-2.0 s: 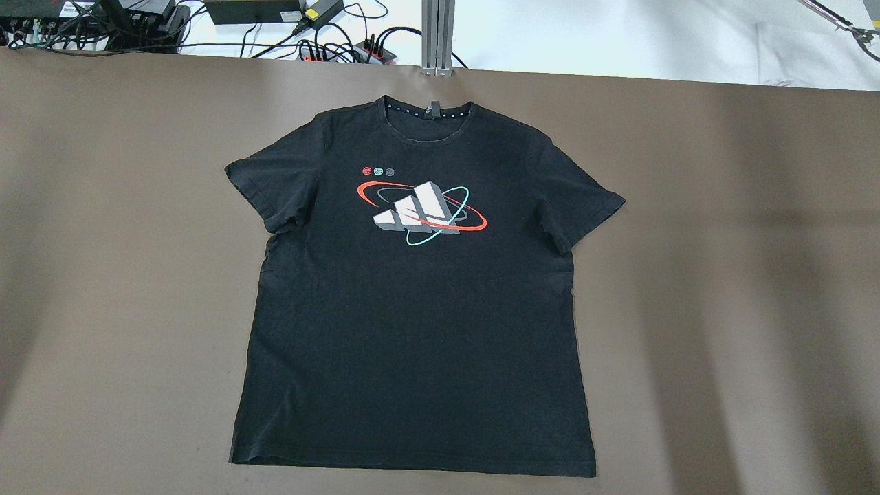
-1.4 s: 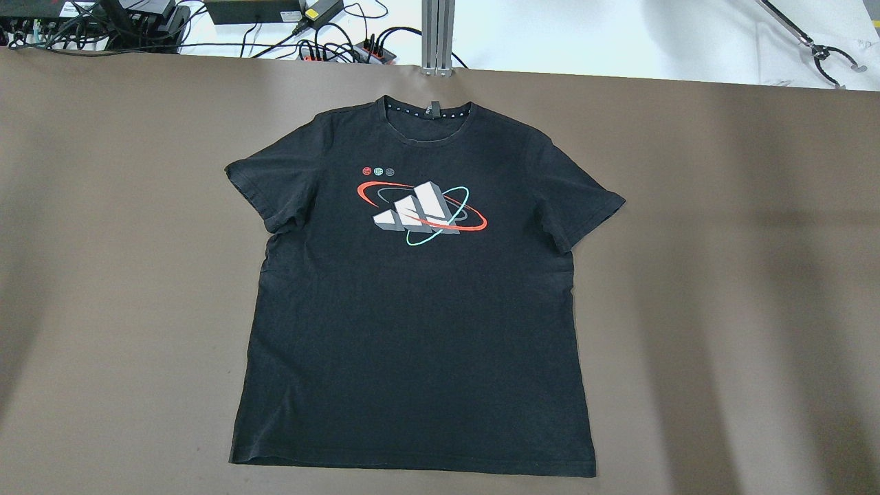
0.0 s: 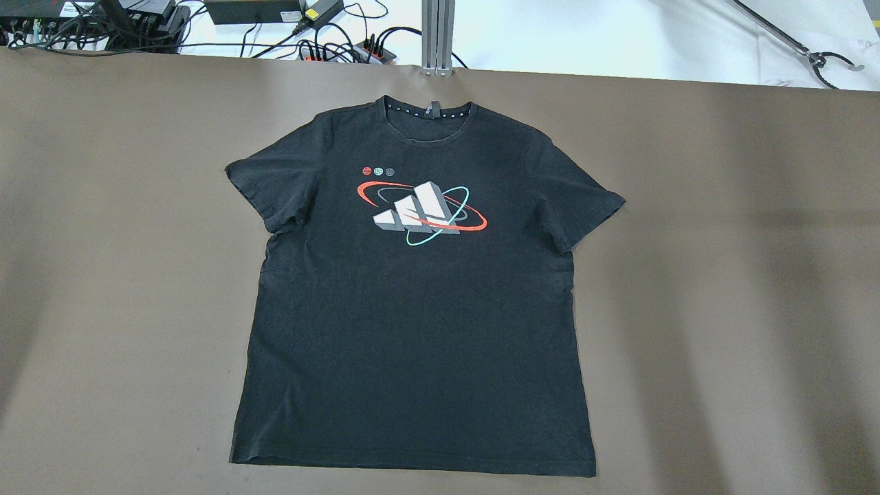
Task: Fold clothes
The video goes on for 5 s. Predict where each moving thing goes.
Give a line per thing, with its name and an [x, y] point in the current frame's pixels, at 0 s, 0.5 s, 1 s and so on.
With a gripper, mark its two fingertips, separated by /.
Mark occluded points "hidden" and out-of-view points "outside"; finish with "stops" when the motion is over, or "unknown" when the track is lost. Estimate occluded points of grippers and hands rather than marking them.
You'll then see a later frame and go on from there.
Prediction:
robot's left gripper: outside outside outside outside outside outside outside outside outside outside outside/[26, 161]
robot's right gripper: [782, 174]/[835, 170] [644, 184]/[684, 193] [613, 195]/[647, 203] [609, 198]/[638, 204] [613, 197]/[622, 199] [590, 186]/[590, 186] [531, 176]/[531, 176] [510, 181]/[510, 181] [499, 190]/[499, 190] [487, 187]/[505, 192] [474, 197]/[516, 209]

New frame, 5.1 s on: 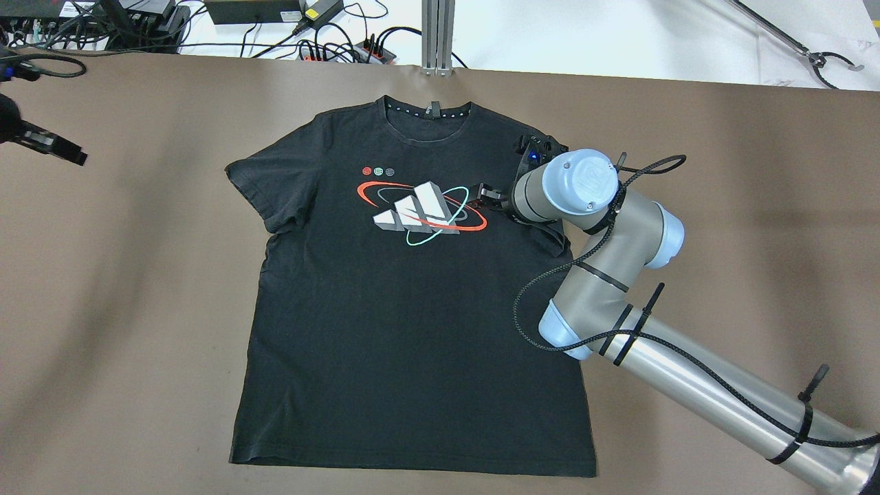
robot's left gripper: [37, 146]/[77, 161] [164, 156]/[188, 161] [207, 165]/[224, 169] [216, 173]/[230, 176] [220, 173]/[230, 174] [226, 171]/[227, 172] [248, 155]/[248, 155] [328, 165]/[328, 165] [342, 169]/[342, 169] [345, 177]/[352, 176] [311, 211]/[349, 204]
robot's right gripper: [474, 202]/[516, 214] [475, 208]/[517, 220] [470, 206]/[513, 218] [472, 207]/[515, 219] [472, 207]/[515, 218] [472, 207]/[515, 218] [472, 207]/[515, 219] [473, 208]/[516, 219] [476, 209]/[518, 221] [477, 210]/[520, 222] [486, 243]/[532, 258]

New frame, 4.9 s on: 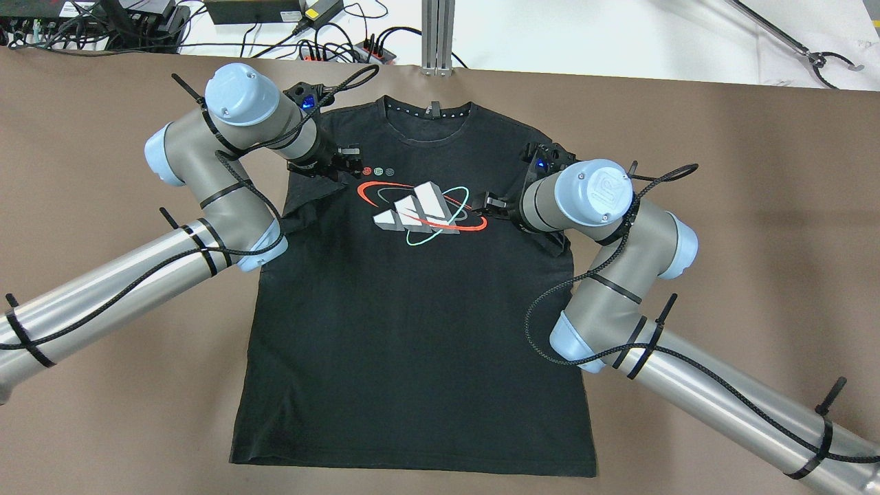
robot's left gripper: [320, 194]/[352, 188] [273, 261]/[316, 251] [243, 283]/[287, 271] [243, 283]/[287, 272] [243, 283]/[287, 272] [222, 326]/[266, 308] [203, 426]/[245, 409] [215, 459]/[243, 448] [227, 462]/[244, 455] [230, 460]/[241, 456] [231, 460]/[232, 460]
robot's right gripper: [481, 229]/[525, 241] [522, 325]/[568, 345] [561, 433]/[598, 452] [572, 466]/[608, 482] [588, 471]/[591, 472] [591, 471]/[591, 472] [591, 473]/[591, 474] [589, 474]/[590, 475] [589, 474]/[589, 475] [589, 474]/[590, 475] [585, 484]/[585, 484]

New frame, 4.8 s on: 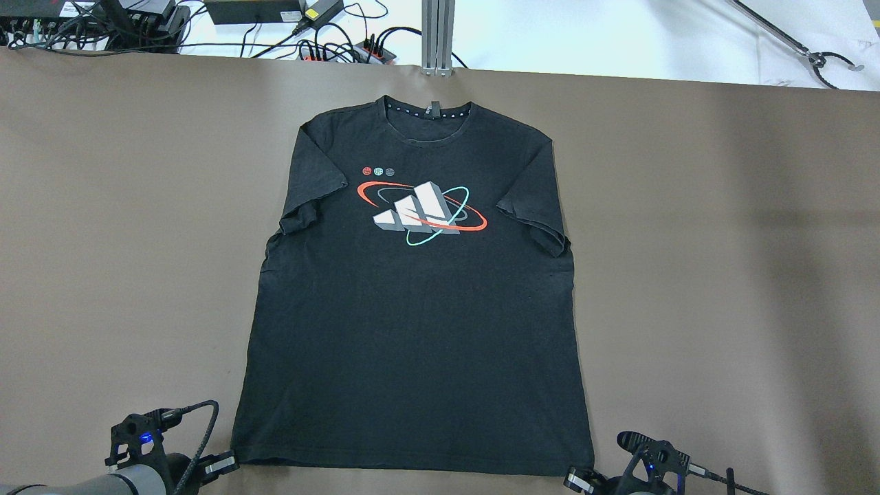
black printed T-shirt: [419, 293] [419, 302] [420, 305] [421, 290] [424, 254] [425, 240] [427, 226] [427, 213] stops
robot's left gripper: [235, 458]/[236, 457] [226, 466]/[227, 466] [224, 452]/[225, 451] [247, 340]/[247, 340] [249, 230]/[250, 230] [240, 201]/[241, 201] [260, 169]/[261, 169] [274, 152]/[275, 151] [272, 148]/[286, 142] [270, 148]/[295, 136] [272, 147]/[298, 136]
robot's right gripper: [589, 475]/[589, 475] outside [596, 473]/[596, 473] [588, 362]/[589, 362] [605, 265]/[605, 265] [603, 209]/[603, 209] [590, 156]/[590, 156] [585, 155]/[586, 155] [565, 151]/[581, 155] [563, 155]/[587, 164] [558, 248]/[587, 259]

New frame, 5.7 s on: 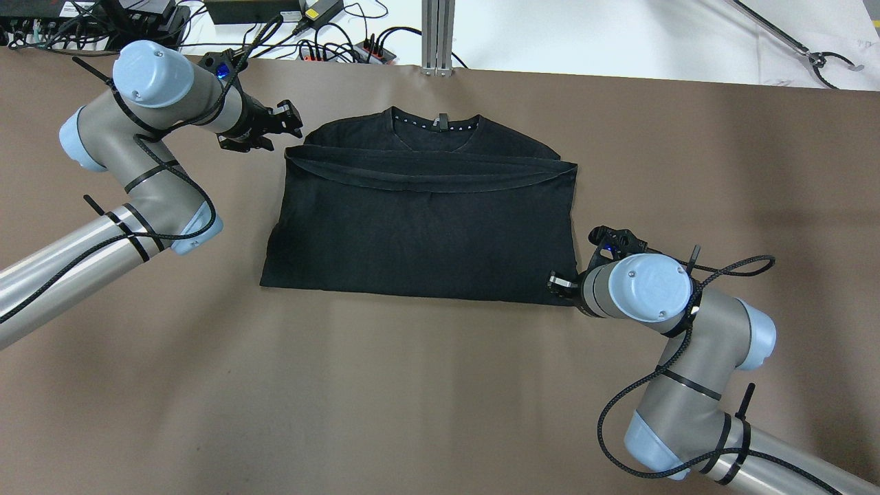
black printed T-shirt: [426, 212] [426, 212] [427, 213] [437, 239] [459, 302] [468, 350] [470, 362] stops
robot's left gripper: [273, 146]/[299, 134] [274, 146]/[301, 134] [271, 148]/[297, 136] [272, 148]/[298, 136] [274, 146]/[301, 134] [283, 149]/[310, 135] [286, 229]/[315, 214] [266, 314]/[295, 300] [273, 335]/[301, 321] [285, 323]/[300, 315] [285, 290]/[286, 290]
robot's right gripper: [556, 290]/[581, 300] [560, 301]/[580, 309] [563, 303]/[564, 303] [569, 348]/[570, 348] outside outside outside [524, 471]/[579, 485] [526, 462]/[581, 476] stops

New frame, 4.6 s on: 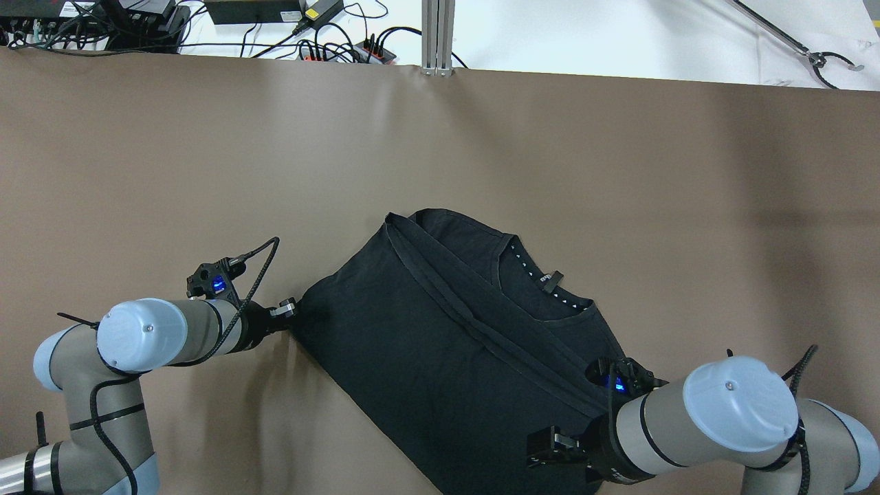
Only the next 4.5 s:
black printed T-shirt: [470, 362] [469, 357] [440, 322] [441, 282] stops
robot's left gripper: [291, 312]/[295, 310] [277, 275]/[278, 274] [315, 185]/[316, 184] [367, 126]/[368, 125] [359, 122]/[378, 116] [331, 136]/[371, 123] [330, 138]/[370, 125] [338, 145]/[379, 133] stops
robot's right gripper: [530, 461]/[585, 476] [531, 452]/[585, 468] [534, 416]/[587, 433] [535, 384]/[586, 401] [527, 367]/[577, 383] [474, 358]/[511, 355] [464, 387]/[485, 378] [471, 393]/[483, 388] [494, 376]/[495, 376] [544, 398]/[544, 397]

